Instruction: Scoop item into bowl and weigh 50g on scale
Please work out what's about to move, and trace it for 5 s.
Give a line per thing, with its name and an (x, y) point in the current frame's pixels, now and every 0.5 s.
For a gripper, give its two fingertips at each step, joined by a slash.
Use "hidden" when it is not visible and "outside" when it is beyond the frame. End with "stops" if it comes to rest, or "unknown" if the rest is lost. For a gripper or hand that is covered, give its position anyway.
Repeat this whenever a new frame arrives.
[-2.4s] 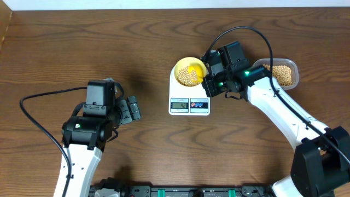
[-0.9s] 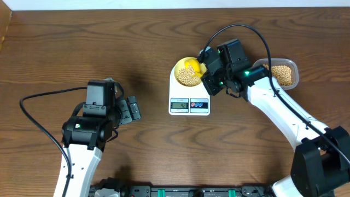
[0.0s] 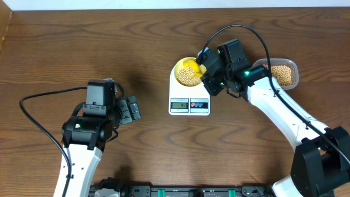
yellow measuring scoop: (194, 68) (193, 67) (194, 69) (194, 70) (194, 70) (194, 68) (212, 54) (236, 58) (260, 63) (281, 67) (282, 70)
robot's right gripper: (202, 79)/(202, 79) (202, 78)/(202, 78) (202, 78)/(202, 78) (202, 81)/(202, 81) (201, 80)/(201, 80) (199, 78)/(199, 78) (218, 64)/(218, 64) (258, 67)/(258, 67) (274, 71)/(274, 71) (279, 75)/(279, 75) (276, 78)/(276, 78)

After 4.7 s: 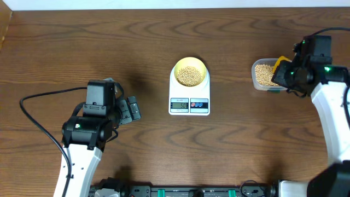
yellow measuring scoop: (282, 67) (282, 72) (282, 74) (280, 75) (278, 76) (276, 76) (273, 77) stops
robot's right gripper: (278, 77)/(278, 77) (275, 78)/(275, 78) (270, 76)/(282, 82) (266, 73)/(291, 85) (264, 67)/(288, 79) (269, 69)/(293, 81) (261, 66)/(287, 74) (266, 62)/(293, 71) (268, 58)/(296, 69) (278, 73)/(309, 86) (276, 96)/(307, 109)

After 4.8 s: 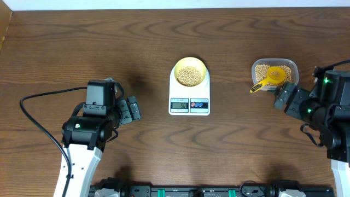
robot's right gripper: (277, 91)/(308, 103) (276, 96)/(308, 107) (276, 95)/(308, 103) (269, 102)/(299, 105) (266, 108)/(296, 111) (266, 108)/(298, 108) (264, 110)/(296, 109) stops

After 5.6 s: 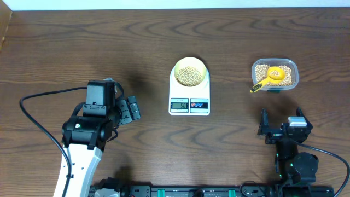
robot's left gripper: (106, 112)/(134, 104) (106, 112)/(134, 104) (106, 116)/(134, 108) (102, 115)/(131, 107) (87, 115)/(119, 106) (80, 120)/(110, 109) (80, 122)/(110, 112) (82, 117)/(110, 107) (86, 115)/(114, 107) (88, 114)/(118, 109) (89, 113)/(119, 110)

